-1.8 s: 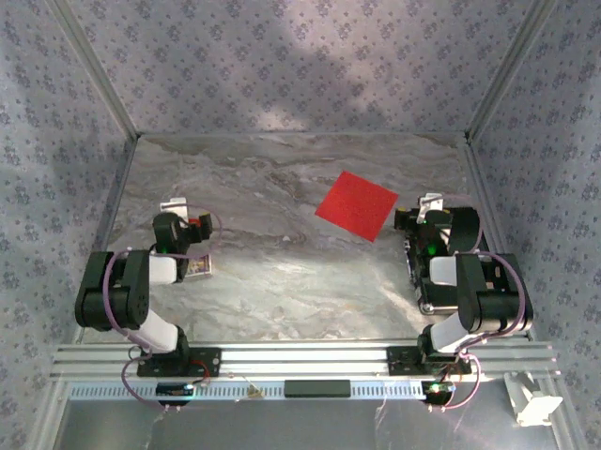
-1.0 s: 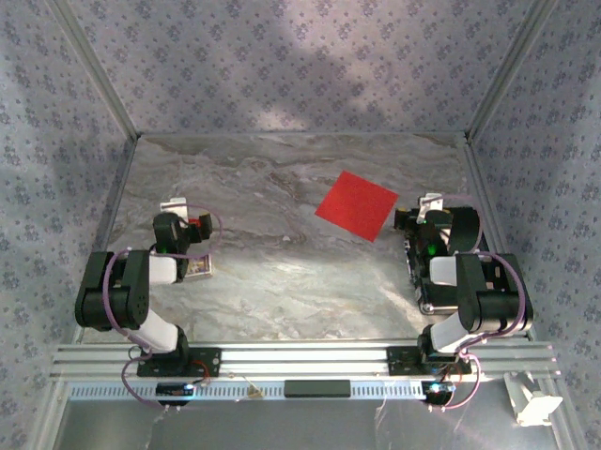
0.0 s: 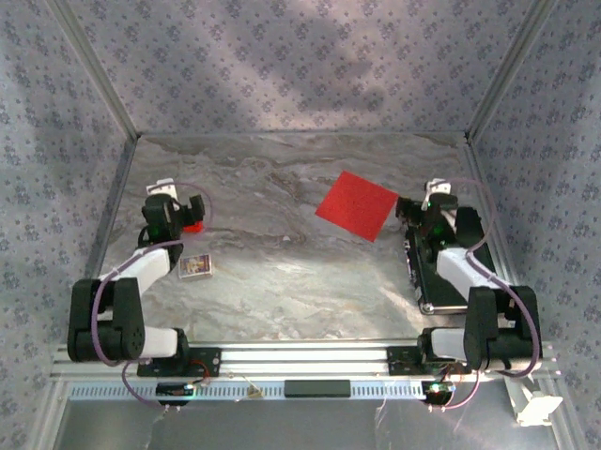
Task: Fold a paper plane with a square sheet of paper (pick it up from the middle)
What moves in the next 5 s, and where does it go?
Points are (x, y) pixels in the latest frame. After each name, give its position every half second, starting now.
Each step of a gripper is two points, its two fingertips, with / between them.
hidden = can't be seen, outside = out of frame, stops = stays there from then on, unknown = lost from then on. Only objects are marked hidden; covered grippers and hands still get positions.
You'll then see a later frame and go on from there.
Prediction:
red sheet of paper: (357, 205) (357, 205) (357, 205) (353, 208) (335, 220) (328, 227) (322, 230) (307, 240) (298, 250) (294, 258) (294, 258)
robot's left gripper: (160, 205)/(193, 198) (186, 208)/(209, 191) (240, 217)/(264, 210) (242, 225)/(266, 218) (243, 223)/(268, 219) (234, 225)/(261, 222) (231, 224)/(258, 220) (232, 224)/(258, 220) (229, 228)/(255, 220) (233, 219)/(259, 215) (257, 231)/(280, 228)
robot's right gripper: (406, 199)/(440, 203) (365, 189)/(391, 204) (348, 191)/(372, 206) (340, 205)/(365, 218) (313, 236)/(340, 239) (326, 222)/(351, 228) (319, 230)/(342, 236) (303, 246)/(325, 246) (297, 258)/(317, 255) (293, 254)/(319, 249) (321, 231)/(355, 232)

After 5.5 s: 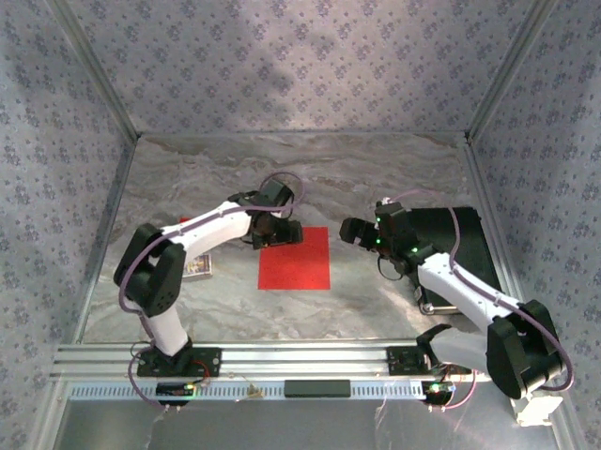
red sheet of paper: (294, 258) (294, 258) (294, 258) (294, 258) (294, 258) (294, 258) (295, 257) (297, 256) (308, 248) (325, 236) (325, 248)
robot's left gripper: (270, 244)/(295, 240) (281, 257)/(308, 253) (282, 252)/(311, 249) (279, 255)/(309, 253) (278, 256)/(309, 256) (278, 257)/(309, 257) (279, 257)/(309, 258) (289, 257)/(304, 258) (304, 245)/(315, 245) (321, 236)/(328, 231) (318, 249)/(326, 244)
robot's right gripper: (346, 227)/(375, 236) (349, 228)/(376, 238) (349, 229)/(374, 240) (348, 232)/(372, 243) (348, 233)/(372, 245) (347, 233)/(371, 246) (347, 234)/(371, 246) (353, 230)/(377, 244) (370, 219)/(393, 237) (371, 220)/(390, 237) (359, 222)/(375, 238)

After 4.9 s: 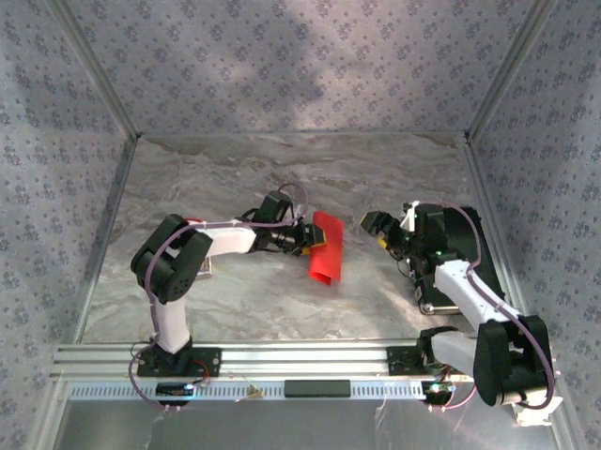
robot's left gripper: (318, 248)/(326, 242) (313, 255)/(322, 249) (304, 253)/(320, 248) (298, 252)/(311, 249) (299, 252)/(313, 251) stops
robot's right gripper: (362, 222)/(378, 238) (352, 227)/(368, 244) (349, 228)/(366, 245) (344, 229)/(361, 245) (341, 230)/(357, 245) (340, 233)/(356, 247) (339, 235)/(355, 249) (338, 234)/(355, 248) (338, 234)/(355, 248) (339, 237)/(351, 247) (330, 247)/(330, 247)

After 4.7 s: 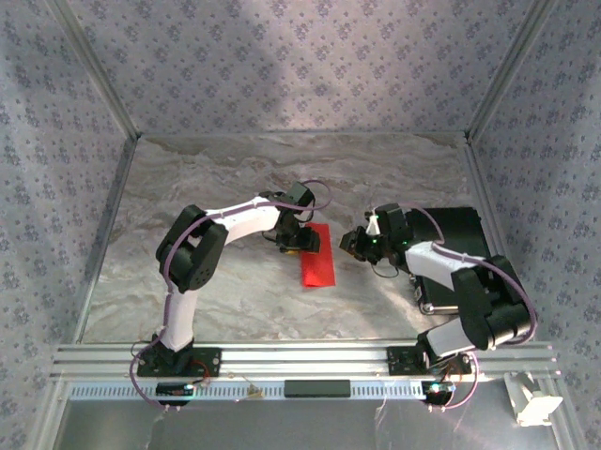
robot's right gripper: (339, 245)/(342, 247) (325, 248)/(326, 248) (323, 254)/(323, 254) (323, 254)/(324, 254) (321, 254)/(321, 254) (333, 235)/(334, 236) (346, 242)/(347, 243) (346, 242)/(347, 243) (342, 246)/(344, 247) (341, 246)/(342, 247) (329, 249)/(330, 249)

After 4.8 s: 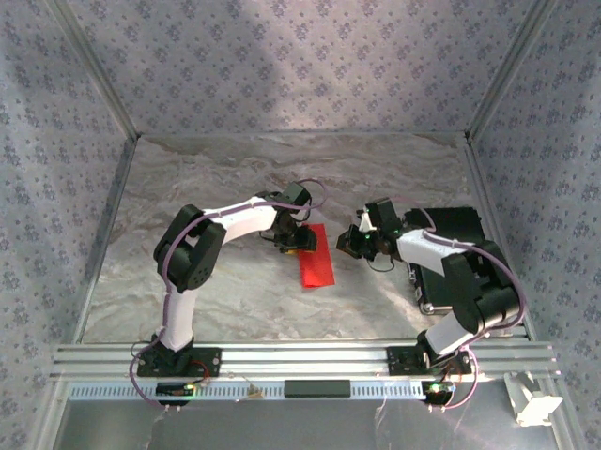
robot's left gripper: (297, 253)/(311, 252) (297, 253)/(310, 252) (297, 254)/(310, 253) (297, 252)/(312, 250) (300, 234)/(307, 233) (318, 243)/(318, 243) (313, 250)/(313, 250) (309, 254)/(309, 254) (311, 247)/(311, 247) (310, 243)/(310, 243) (309, 241)/(309, 241)
robot's right gripper: (337, 247)/(338, 247) (322, 250)/(323, 251) (319, 252)/(319, 253) (320, 255)/(320, 255) (328, 260)/(328, 260) stops

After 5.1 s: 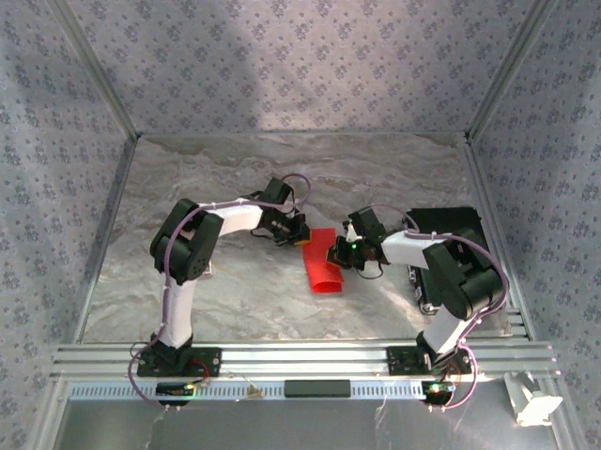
robot's left gripper: (309, 241)/(309, 241) (310, 238)/(310, 238) (309, 238)/(309, 238) (306, 231)/(306, 231) (300, 220)/(300, 220) (317, 244)/(318, 244) (311, 265)/(311, 265) (308, 264)/(308, 264) (313, 269)/(313, 269) (310, 276)/(310, 276) (314, 275)/(314, 275)

